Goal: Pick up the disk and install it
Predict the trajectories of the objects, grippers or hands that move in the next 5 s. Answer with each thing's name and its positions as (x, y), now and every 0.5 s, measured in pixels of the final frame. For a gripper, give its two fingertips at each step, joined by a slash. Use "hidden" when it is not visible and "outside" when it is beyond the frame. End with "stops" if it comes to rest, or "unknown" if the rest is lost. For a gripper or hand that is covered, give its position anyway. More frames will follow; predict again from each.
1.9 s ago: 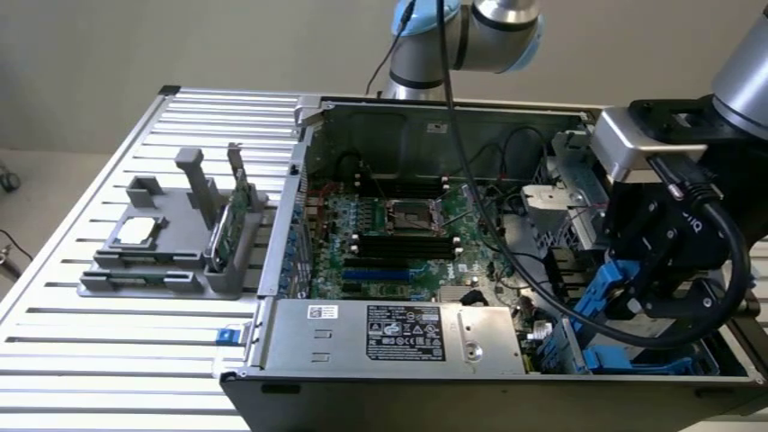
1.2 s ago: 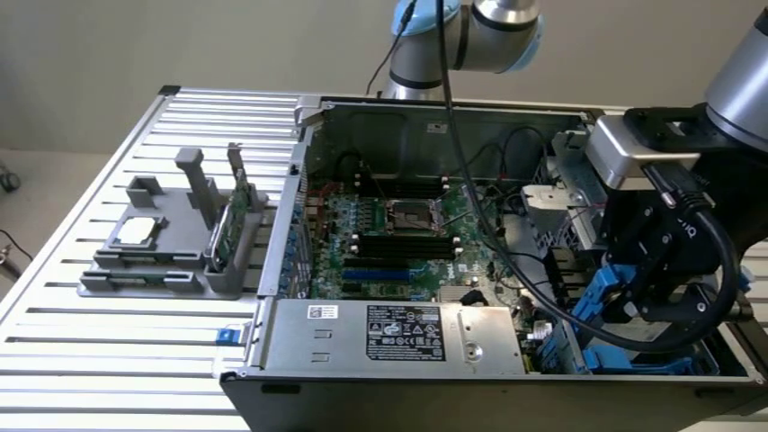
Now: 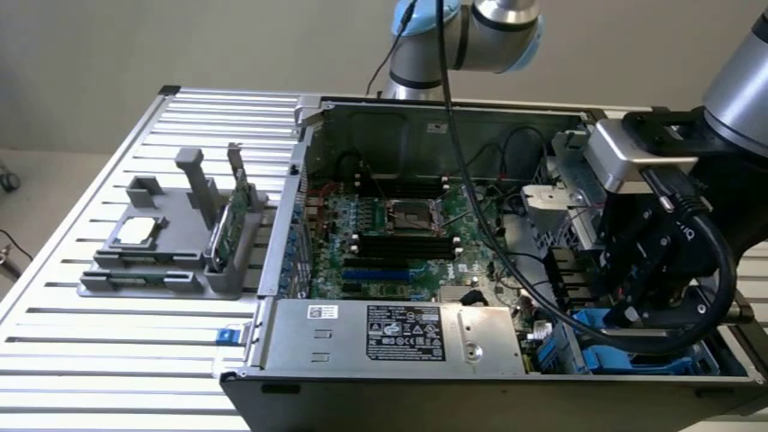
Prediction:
gripper: (601, 295)/(615, 325) (608, 294)/(622, 324) (615, 302)/(621, 315) (626, 309)/(626, 309) (627, 313)/(628, 313) (626, 318)/(626, 318) (629, 321)/(629, 321) stops

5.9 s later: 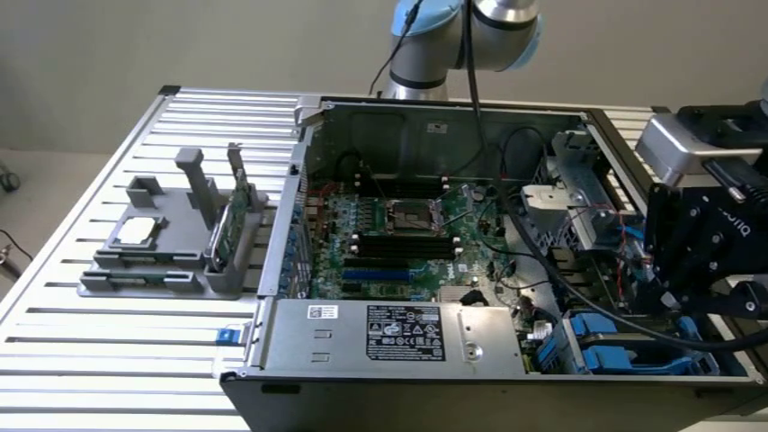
gripper: (646, 312)/(647, 312) (651, 304)/(655, 310) (648, 294)/(661, 317) (647, 292)/(663, 319) (647, 292)/(663, 319) (647, 292)/(663, 319) (647, 292)/(663, 319) (647, 292)/(661, 318) (647, 291)/(659, 318) stops

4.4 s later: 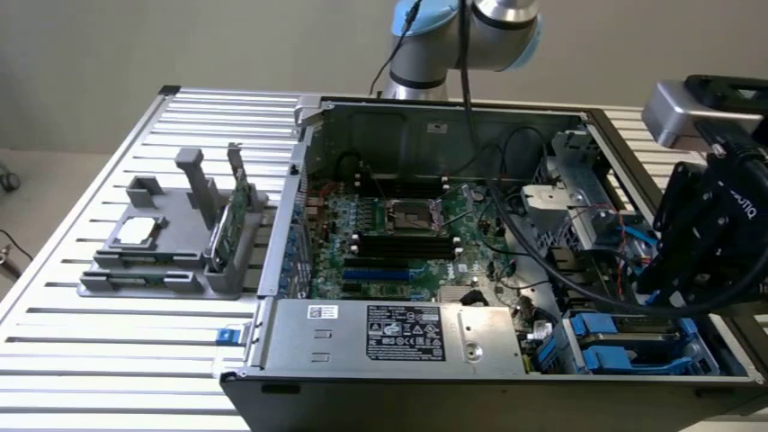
gripper: (647, 291)/(656, 317) (648, 291)/(654, 316) (648, 290)/(651, 315) (648, 290)/(648, 313) (648, 290)/(645, 312) (648, 290)/(642, 311) (647, 291)/(639, 309) (646, 292)/(635, 309) (646, 293)/(632, 308) (646, 293)/(630, 306) (653, 287)/(634, 298)

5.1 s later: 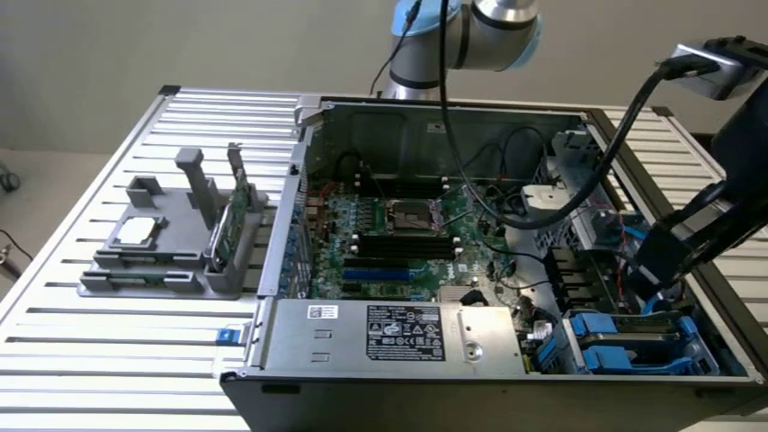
gripper: (654, 285)/(636, 296) (664, 276)/(644, 286) (672, 270)/(650, 279) (681, 269)/(659, 277) (705, 269)/(684, 277) (723, 270)/(702, 278) (720, 273)/(698, 279) (717, 276)/(692, 280) (713, 279)/(687, 281) (710, 282)/(682, 281) (707, 284)/(679, 281)

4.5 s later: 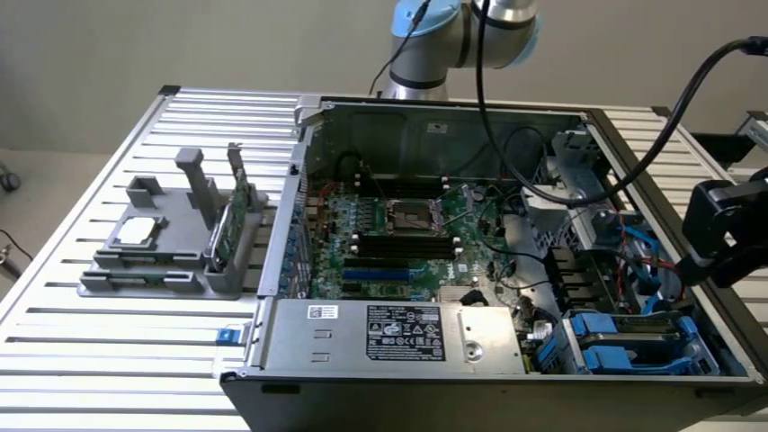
gripper: (710, 282)/(682, 281) (707, 284)/(679, 281) (705, 286)/(676, 280) (704, 287)/(674, 279) (704, 288)/(673, 279) (703, 290)/(673, 279) (703, 293)/(673, 281) stops

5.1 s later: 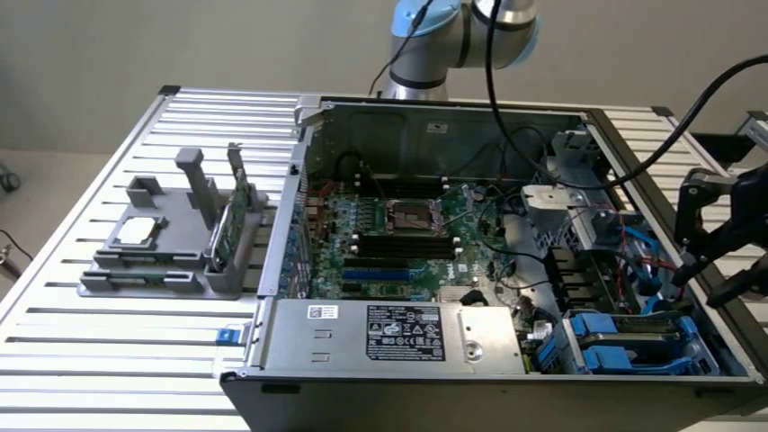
gripper: (706, 301)/(676, 283) (707, 307)/(676, 288) (698, 309)/(669, 290) (693, 313)/(664, 293) (689, 316)/(662, 295) (688, 317)/(661, 295) (686, 317)/(660, 295) (684, 318)/(659, 295) (681, 320)/(657, 297) stops

